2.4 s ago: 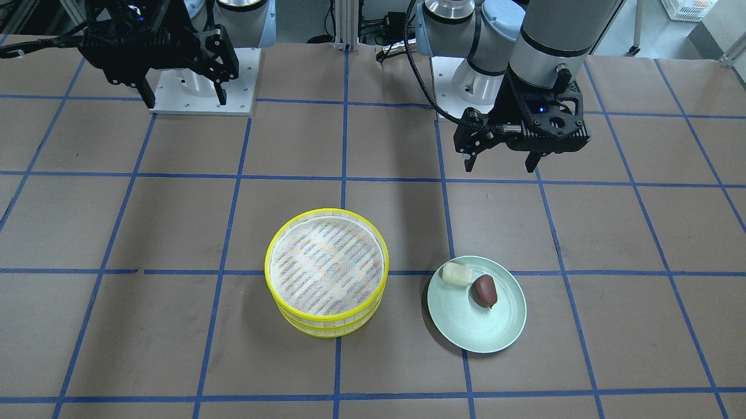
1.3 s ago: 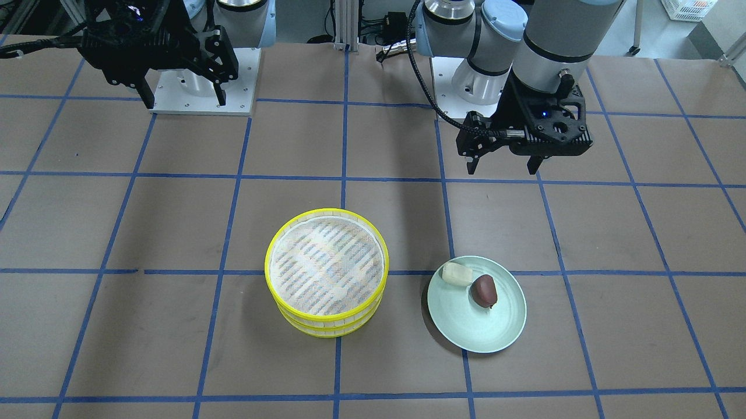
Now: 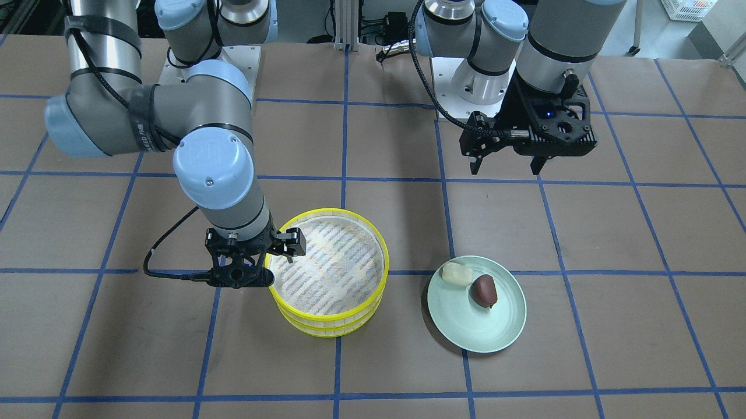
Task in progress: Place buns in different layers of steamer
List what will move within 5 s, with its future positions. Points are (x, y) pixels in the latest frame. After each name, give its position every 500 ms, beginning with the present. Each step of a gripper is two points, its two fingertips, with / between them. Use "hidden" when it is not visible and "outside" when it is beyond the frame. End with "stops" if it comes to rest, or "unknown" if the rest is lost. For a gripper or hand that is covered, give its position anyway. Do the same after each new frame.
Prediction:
yellow-rimmed steamer layer: (326, 268) (327, 261) (328, 254) (284, 243) (225, 230) (179, 220) (175, 219) (169, 218) (161, 216) stops
white bun: (456, 275) (456, 275) (456, 275) (456, 275) (456, 275) (456, 275) (456, 275) (456, 275) (457, 276) (466, 282) (441, 278)
robot's left gripper: (530, 172)/(475, 173) (538, 177)/(484, 180) (542, 176)/(489, 182) (531, 183)/(489, 205) (506, 213)/(475, 243) (494, 250)/(465, 280) (482, 259)/(454, 288) (475, 256)/(450, 283) (464, 260)/(445, 281) (458, 271)/(453, 277) (466, 283)/(462, 287)
robot's right gripper: (289, 255)/(240, 255) (287, 264)/(253, 264) (273, 255)/(269, 255) (238, 229)/(233, 229) (139, 227)/(134, 228) (120, 228)/(115, 228) (114, 226)/(108, 226) (106, 224)/(101, 224) (99, 220)/(95, 221) stops

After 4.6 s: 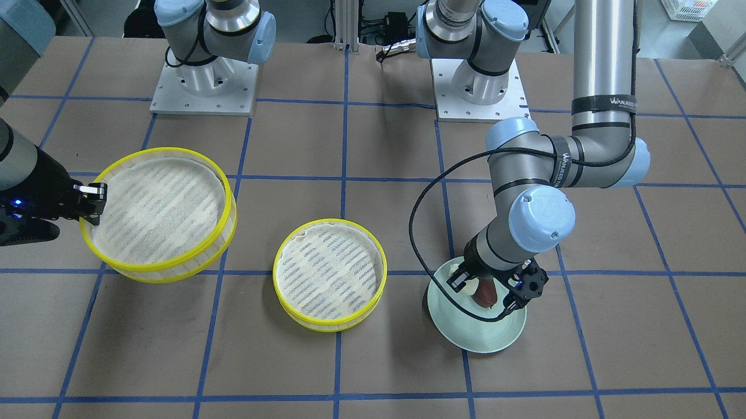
yellow-rimmed steamer layer: (159, 215) (158, 214) (158, 212) (158, 211) (161, 212) (188, 222) (239, 240) (289, 259) (320, 266) (329, 261) (330, 261)
white bun: (467, 283) (433, 277) (399, 270) (368, 263) (348, 251) hidden hidden hidden hidden hidden hidden
robot's left gripper: (461, 274)/(456, 278) (459, 282)/(454, 286) (386, 267)/(382, 269) (351, 266)/(345, 268) (347, 248)/(320, 256) (390, 250)/(345, 261) (468, 269)/(421, 276) (506, 271)/(460, 275) (506, 277)/(462, 277) (506, 285)/(465, 285) (500, 288)/(463, 288)
robot's right gripper: (98, 219)/(92, 220) (96, 216)/(90, 217) (96, 216)/(90, 217) (96, 216)/(91, 217) (98, 216)/(93, 216) (123, 220)/(118, 220) (219, 245)/(214, 245) (255, 262)/(250, 262) (263, 259)/(259, 259) (271, 257)/(266, 257) (273, 256)/(269, 256)

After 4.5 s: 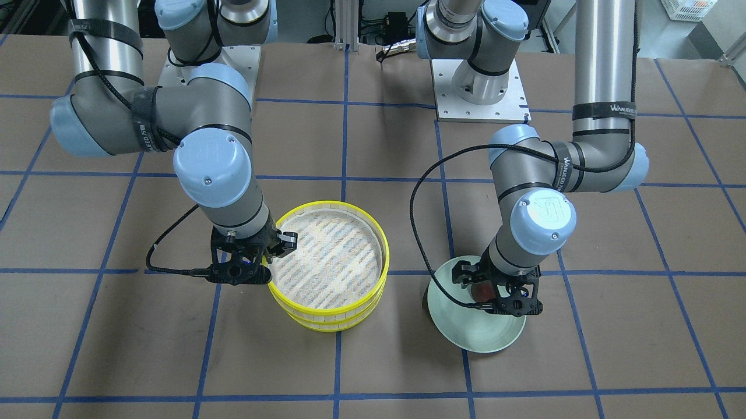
brown bun: (484, 291) (483, 292) (483, 294) (471, 288) (448, 275) (425, 262) (389, 250) (352, 243) (356, 241) (360, 239) (364, 237)
robot's left gripper: (506, 285)/(465, 285) (501, 288)/(463, 288) (487, 289)/(470, 289) (487, 289)/(480, 289) (500, 281)/(495, 281) (472, 258)/(467, 259) (376, 241)/(371, 242) (342, 237)/(334, 238) (378, 238)/(332, 240) (411, 239)/(359, 242) (492, 216)/(436, 219)
robot's right gripper: (270, 257)/(266, 257) (273, 256)/(269, 256) (274, 257)/(270, 257) (275, 258)/(270, 258) (275, 259)/(270, 259) (284, 243)/(239, 243) (255, 143)/(196, 144) (225, 114)/(163, 116) stops

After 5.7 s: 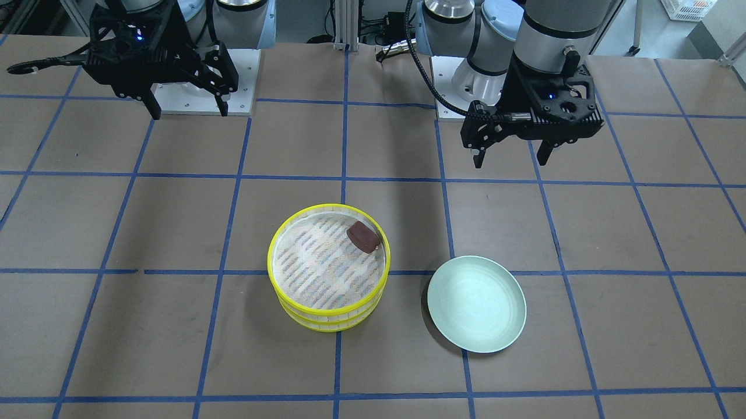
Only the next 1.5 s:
robot's left gripper: (536, 163)/(478, 166) (513, 150)/(458, 150) (515, 147)/(461, 146) (522, 147)/(467, 148)

